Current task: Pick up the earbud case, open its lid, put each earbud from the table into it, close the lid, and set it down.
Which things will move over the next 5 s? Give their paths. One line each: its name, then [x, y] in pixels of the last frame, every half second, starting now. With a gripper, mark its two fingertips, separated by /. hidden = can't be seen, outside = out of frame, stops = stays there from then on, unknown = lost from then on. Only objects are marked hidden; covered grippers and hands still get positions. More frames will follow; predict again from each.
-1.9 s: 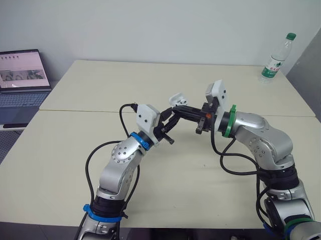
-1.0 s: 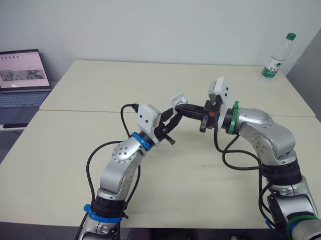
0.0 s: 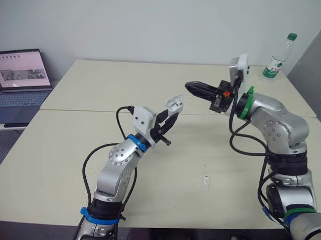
white earbud case: [175, 106] [169, 109] [167, 113] stops
white earbud: [206, 180] [208, 179] [207, 178] [221, 175] [235, 171] [282, 175] hidden hidden hidden hidden hidden
white earbud: [179, 104] [173, 107] [172, 111] stops
left gripper: [170, 109]/[178, 113] [165, 113]/[173, 116] [163, 116]/[171, 120] stops
right gripper: [186, 83]/[185, 86] [220, 122]/[215, 140] [216, 163]/[214, 187] [226, 164]/[224, 181] [235, 166]/[235, 176] [279, 172]/[281, 178] [286, 172]/[289, 181] [287, 170]/[291, 184] [291, 173]/[295, 187] [294, 177]/[297, 188] [262, 165]/[263, 171]

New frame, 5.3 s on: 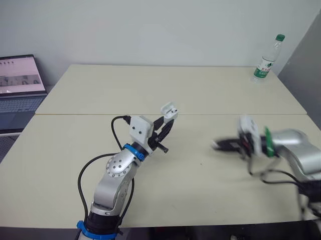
white earbud case: [170, 112] [170, 100] [169, 97] [170, 96] [171, 96] [172, 98] [174, 103] [176, 107] [178, 110] [180, 114] [181, 116]
white earbud: [215, 145] [174, 82] [171, 91] [170, 92] [170, 94] hidden hidden [175, 109] [176, 112] [178, 115] [179, 117]
white earbud: [174, 110] [174, 97] hidden hidden hidden hidden hidden [181, 106] [182, 109] [184, 112] [185, 114]
left gripper: [166, 116]/[174, 119] [166, 104]/[174, 107] [166, 101]/[174, 104] [167, 101]/[175, 105] [168, 101]/[175, 106] [168, 102]/[176, 107] [170, 107]/[178, 111] [172, 111]/[179, 115] [173, 113]/[180, 118] [174, 116]/[181, 121] [176, 117]/[183, 122]
right gripper: [214, 143]/[213, 148] [173, 80]/[169, 84] [170, 89]/[167, 93] [170, 91]/[166, 95] [170, 93]/[165, 97] [171, 93]/[165, 98] [183, 78]/[180, 82] [192, 72]/[191, 75] [191, 85]/[190, 87] [190, 98]/[189, 100] [189, 106]/[188, 107]

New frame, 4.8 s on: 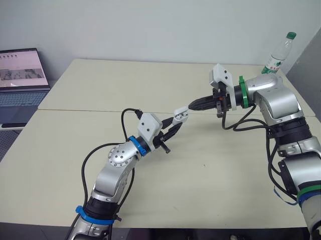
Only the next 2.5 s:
white earbud case: [181, 116] [183, 116] [185, 116] [182, 124] [178, 134] [175, 144]
left gripper: [175, 118]/[182, 122] [177, 117]/[184, 122] [179, 116]/[186, 121] [175, 125]/[181, 129] [170, 136]/[173, 140] [165, 148]/[166, 150]
right gripper: [189, 106]/[189, 107] [188, 106]/[188, 107] [188, 106]/[187, 107] [193, 108]/[190, 114] [199, 110]/[195, 123] [206, 112]/[199, 132]

